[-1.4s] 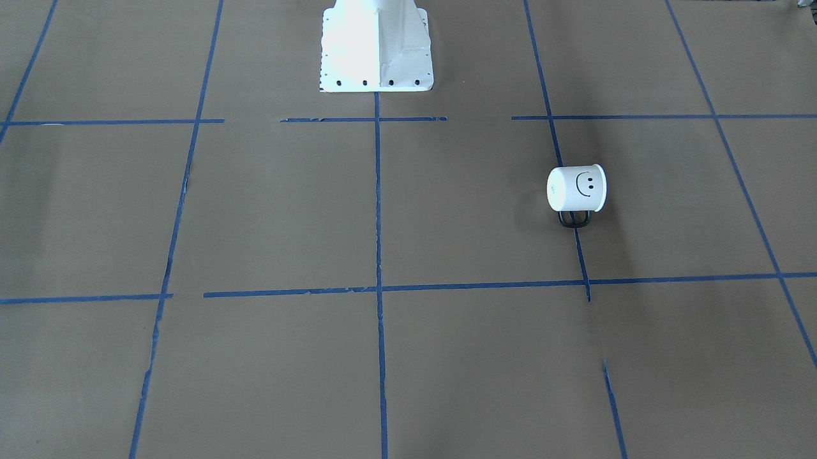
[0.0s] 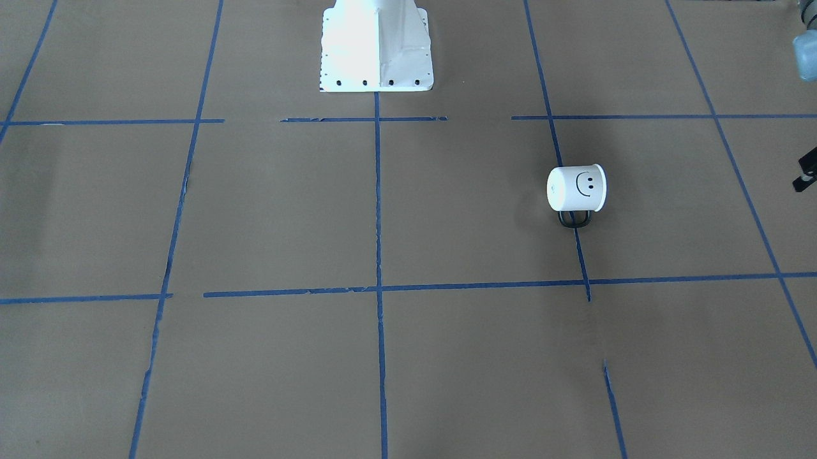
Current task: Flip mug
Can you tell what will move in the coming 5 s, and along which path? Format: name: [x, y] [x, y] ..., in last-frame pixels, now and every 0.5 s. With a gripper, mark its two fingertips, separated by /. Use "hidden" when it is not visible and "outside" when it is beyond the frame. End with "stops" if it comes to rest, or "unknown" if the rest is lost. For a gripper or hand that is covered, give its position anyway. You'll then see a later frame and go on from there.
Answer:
white smiley mug with black handle: [576, 191] [576, 191] [576, 191] [574, 191] [572, 191] [570, 191] [551, 190] [526, 194] [486, 211] [436, 215] [399, 217]
robot's left gripper: outside/[782, 190] [744, 195]/[704, 189] [672, 176]/[646, 163] [634, 184]/[617, 166] [601, 193]/[588, 172] [578, 185]/[575, 180] [556, 177]/[555, 175] [531, 184]/[530, 183] [479, 212]/[476, 212] [417, 228]/[414, 228] [371, 217]/[368, 218]

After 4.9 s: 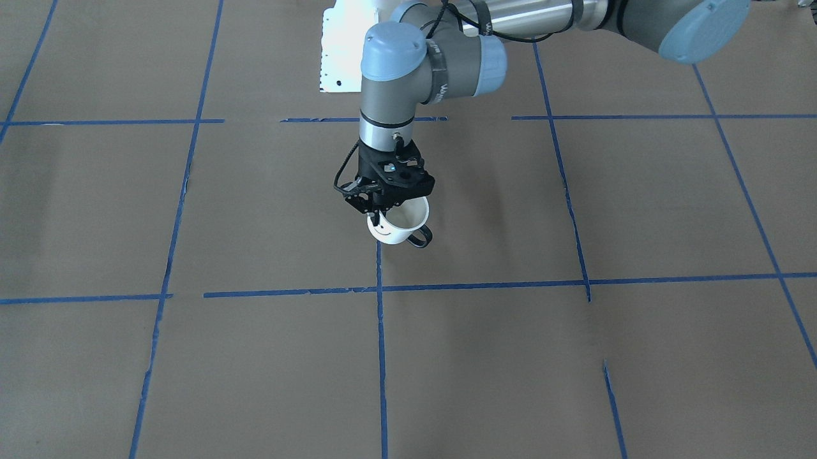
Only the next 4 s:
white smiley mug with black handle: [400, 218] [396, 213] [393, 208] stops
robot's left gripper: [377, 221]/[373, 222] [373, 217]/[368, 218] [389, 198]/[355, 203] [474, 182]/[422, 179] [674, 210]/[618, 198] outside outside stops

